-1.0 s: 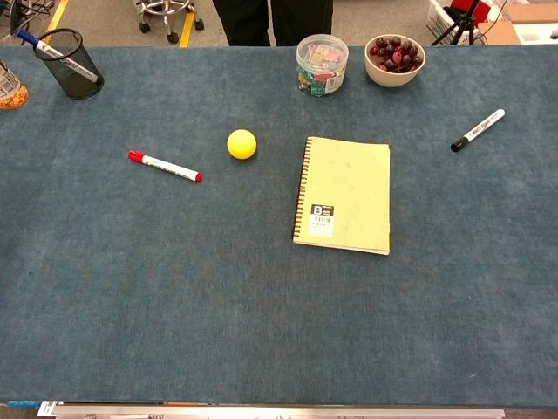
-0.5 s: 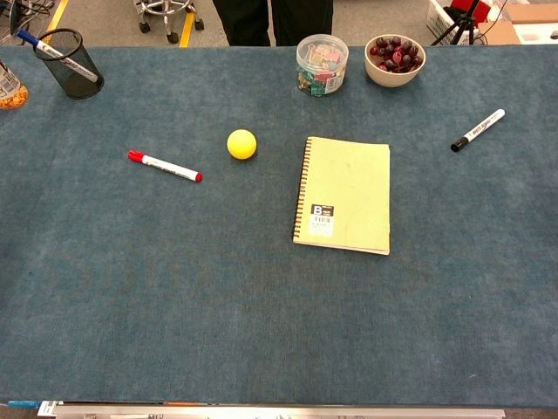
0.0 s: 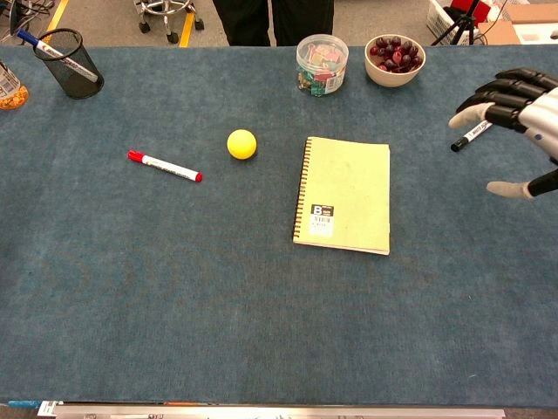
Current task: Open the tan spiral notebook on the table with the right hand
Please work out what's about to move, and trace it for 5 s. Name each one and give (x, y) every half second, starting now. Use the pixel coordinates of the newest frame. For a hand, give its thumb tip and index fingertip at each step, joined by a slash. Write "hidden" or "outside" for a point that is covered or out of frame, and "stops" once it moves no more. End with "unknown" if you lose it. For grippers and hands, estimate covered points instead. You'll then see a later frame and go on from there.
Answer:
tan spiral notebook: (344, 196) (344, 196) (344, 196) (344, 196) (344, 196) (334, 192) (325, 189) (326, 189) (355, 198) (403, 212) (381, 215)
white five-fingered robot hand: (489, 187)/(452, 124) (419, 202)/(390, 168) (394, 210)/(365, 182) (391, 208)/(364, 181) (389, 209)/(362, 183) (378, 200)/(355, 180) (368, 191)/(354, 180) (367, 184)/(361, 180) (387, 179)/(383, 177) (414, 167)/(409, 166) (331, 168)/(326, 172)

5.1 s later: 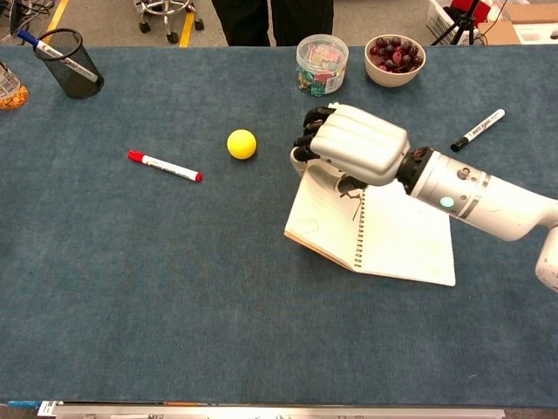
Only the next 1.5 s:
tan spiral notebook: (373, 216) (364, 216) stops
white five-fingered robot hand: (310, 169)/(303, 174) (298, 182)/(275, 163) (317, 182)/(259, 109) outside

